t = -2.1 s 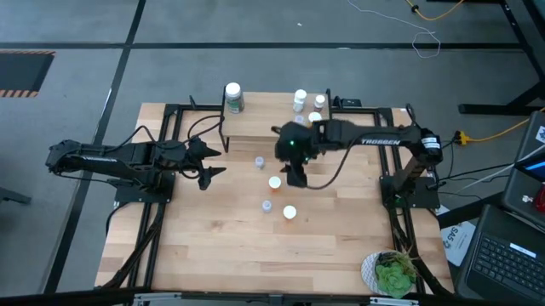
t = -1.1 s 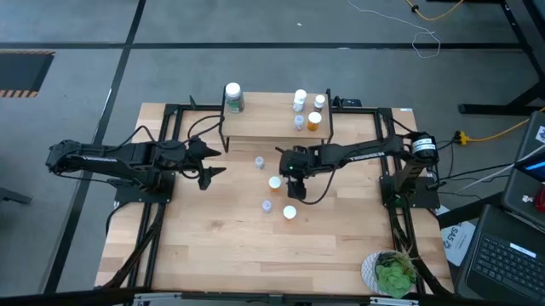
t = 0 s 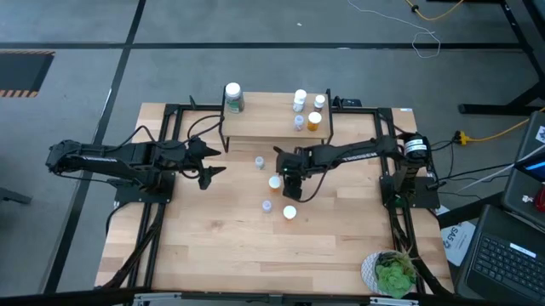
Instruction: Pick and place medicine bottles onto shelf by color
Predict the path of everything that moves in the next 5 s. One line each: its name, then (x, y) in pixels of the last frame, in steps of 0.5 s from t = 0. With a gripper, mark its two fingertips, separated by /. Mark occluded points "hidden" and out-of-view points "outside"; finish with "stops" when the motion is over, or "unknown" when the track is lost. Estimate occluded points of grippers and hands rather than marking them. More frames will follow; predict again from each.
robot's right gripper: (287, 181)/(289, 174) (273, 142)/(275, 134) (276, 105)/(279, 98) (283, 113)/(287, 106) (283, 115)/(288, 106) (277, 107)/(284, 95) (280, 118)/(287, 106) (275, 160)/(276, 146) (292, 193)/(292, 177) (290, 205)/(290, 189) (287, 220)/(287, 206)

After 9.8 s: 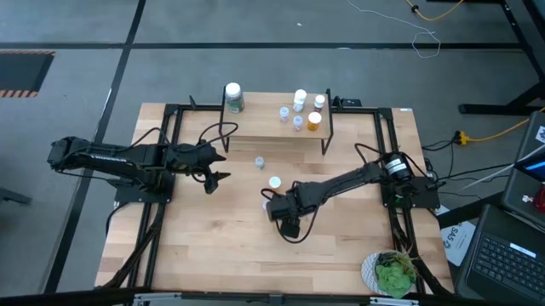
robot's left gripper: (227, 160)/(231, 174) (227, 160)/(231, 174) (227, 160)/(231, 174) (227, 159)/(231, 173) (227, 159)/(231, 173) (227, 159)/(231, 173) (227, 159)/(231, 173) (227, 159)/(231, 173) (227, 159)/(231, 173) (240, 157)/(243, 171) (260, 165)/(262, 181)
robot's right gripper: (289, 217)/(292, 206) (289, 213)/(292, 203) (280, 185)/(284, 174) (278, 132)/(282, 122) (283, 121)/(288, 112) (282, 124)/(287, 114) (282, 128)/(287, 118) (281, 128)/(288, 117) (285, 123)/(292, 112) (293, 156)/(297, 143) (300, 168)/(301, 152)

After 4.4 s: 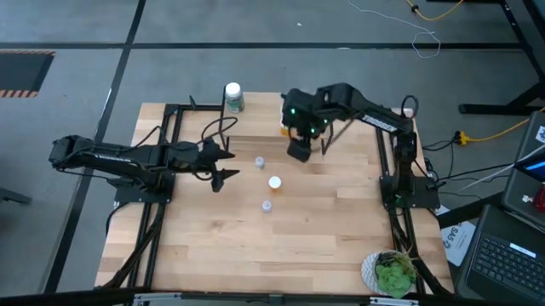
robot's left gripper: (236, 156)/(240, 171) (258, 166)/(260, 181) (264, 165)/(267, 180) (264, 164)/(267, 179) (266, 159)/(270, 174) (268, 160)/(272, 173) (276, 167)/(278, 182) (277, 174)/(277, 189) (276, 173)/(277, 188) (277, 176)/(277, 191) (278, 177)/(279, 192)
robot's right gripper: (293, 149)/(298, 136) (298, 171)/(299, 155) (331, 151)/(338, 136) (318, 190)/(320, 176) (334, 192)/(332, 178) (338, 193)/(336, 179) stops

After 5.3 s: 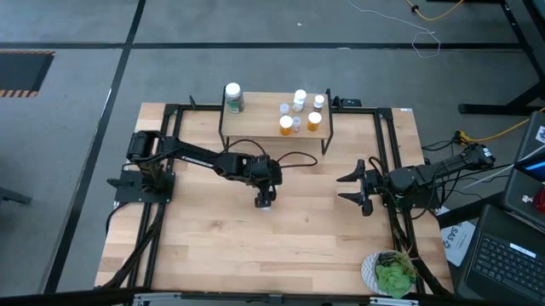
robot's left gripper: (275, 178)/(275, 193) (275, 179)/(275, 194) (274, 179)/(274, 194) (274, 181)/(274, 192) (278, 174)/(278, 185) (266, 125)/(268, 137) (267, 94)/(270, 104) (269, 95)/(272, 105) (269, 95)/(272, 105) (271, 94)/(274, 107) (269, 82)/(273, 96)

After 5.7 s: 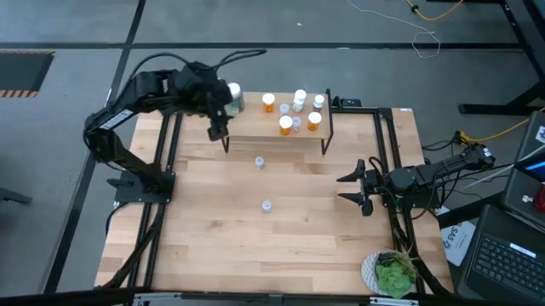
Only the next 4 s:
robot's left gripper: (230, 100)/(235, 115) (214, 134)/(218, 149) (226, 180)/(229, 195) (251, 201)/(253, 215) (264, 205)/(266, 219) (267, 198)/(270, 212) stops

